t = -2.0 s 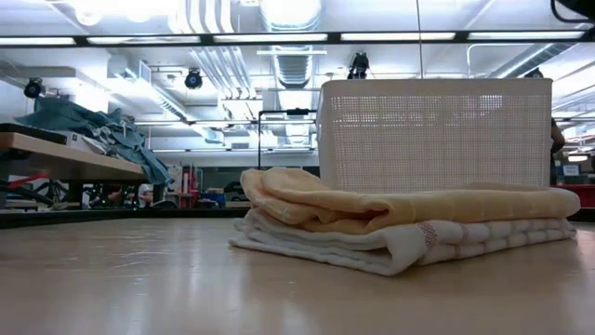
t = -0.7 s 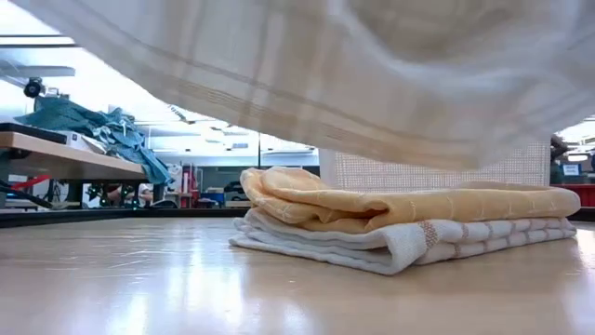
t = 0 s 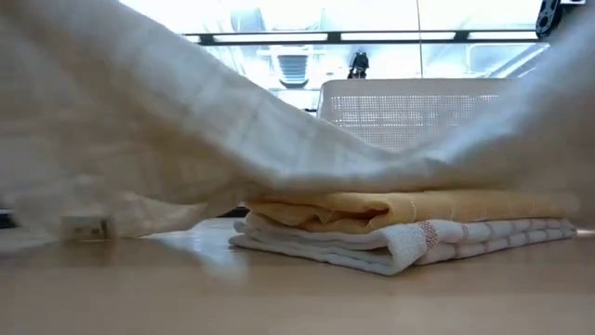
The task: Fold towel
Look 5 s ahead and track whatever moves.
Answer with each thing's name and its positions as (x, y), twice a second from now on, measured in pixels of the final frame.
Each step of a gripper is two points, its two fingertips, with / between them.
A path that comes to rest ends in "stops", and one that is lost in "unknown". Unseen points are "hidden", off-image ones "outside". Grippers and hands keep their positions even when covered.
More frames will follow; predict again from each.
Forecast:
beige plaid towel: (279, 149) (288, 135) (301, 175) (315, 215) (325, 246) stops
robot's left gripper: outside outside outside (9, 101)/(8, 89) (170, 127)/(173, 120) (105, 291)/(106, 286) outside outside outside outside outside

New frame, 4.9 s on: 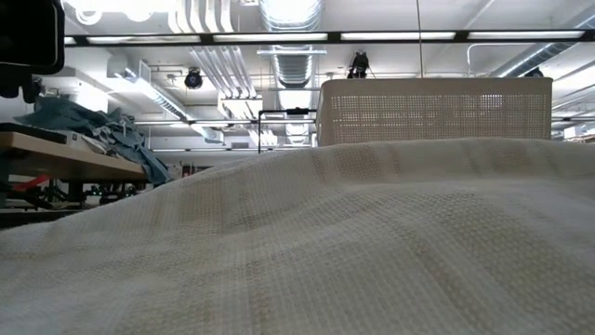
beige plaid towel: (325, 242) (325, 242) (325, 242) (325, 241) (328, 224) (330, 210) (316, 194) (304, 187) (301, 189) (298, 195) (299, 216)
robot's left gripper: outside outside outside (26, 56)/(16, 27) (226, 77)/(227, 60) (227, 129)/(229, 96) (60, 240)/(20, 210) outside outside outside (23, 171)/(21, 168)

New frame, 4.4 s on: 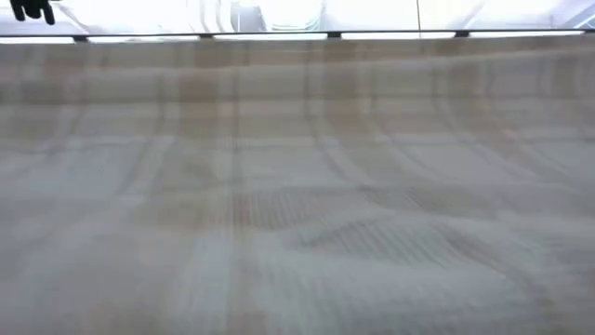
beige plaid towel: (297, 191) (299, 212) (301, 232) (302, 253) (300, 238) (297, 223) (298, 247) stops
robot's left gripper: outside (23, 166)/(22, 165) (0, 198)/outside outside outside outside outside outside outside outside outside

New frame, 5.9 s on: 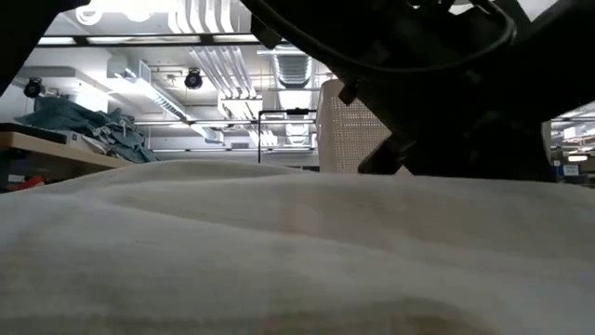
robot's left gripper: (531, 233)/(543, 233) (428, 231)/(434, 232) (406, 223)/(411, 224) (411, 229)/(417, 230) (412, 230)/(419, 231) (415, 230)/(422, 230) (417, 225)/(423, 226) (427, 166)/(434, 165) (547, 170)/(558, 167) (529, 206)/(537, 204) (526, 250)/(534, 248)
robot's right gripper: outside outside outside outside outside outside (572, 230)/(572, 231) (567, 132)/(567, 132) (564, 175)/(563, 176) (570, 179)/(566, 180) outside

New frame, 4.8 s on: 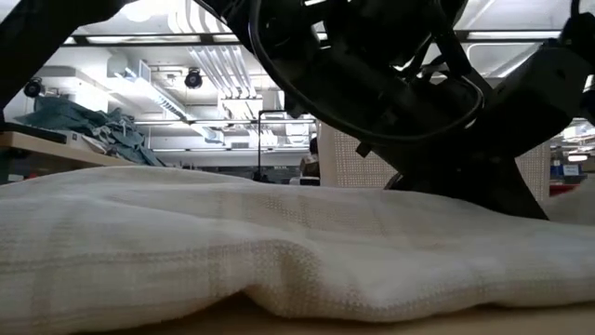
beige plaid towel: (284, 248) (278, 253) (274, 256) (275, 256) (278, 255) (284, 246) (284, 215) (293, 201) (309, 195) (330, 190) (355, 188)
folded white checked towel: hidden hidden hidden hidden hidden hidden hidden (311, 240) hidden (366, 237) (426, 234)
robot's left gripper: (529, 243)/(538, 242) (517, 264)/(526, 263) (519, 270)/(528, 269) (524, 260)/(533, 258) (528, 255)/(537, 253) (520, 219)/(529, 217) (331, 115)/(335, 112) (139, 100)/(135, 95) (102, 206)/(100, 208) (240, 234)/(243, 237) (283, 91)/(286, 89)
robot's right gripper: outside outside outside outside outside (573, 182)/(573, 185) (543, 93)/(543, 94) (500, 20)/(500, 22) outside outside outside

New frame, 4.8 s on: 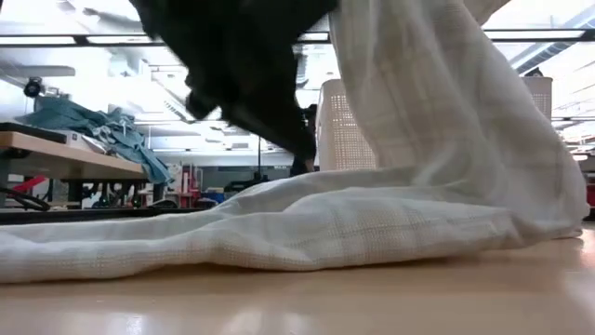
beige plaid towel: (358, 188) (350, 188) (321, 188) (284, 194) (260, 203) (247, 208) (241, 212) (238, 218) stops
robot's left gripper: (304, 157)/(308, 158) outside outside outside outside outside outside outside (132, 43)/(128, 35) (157, 101)/(141, 88) (141, 98)/(112, 72)
robot's right gripper: outside outside outside (178, 15)/(178, 17) (122, 68)/(123, 69) (98, 84)/(122, 103) (63, 49)/(100, 87) (177, 57)/(181, 85) (334, 146)/(312, 155) (425, 81)/(392, 104) (476, 115)/(438, 135)

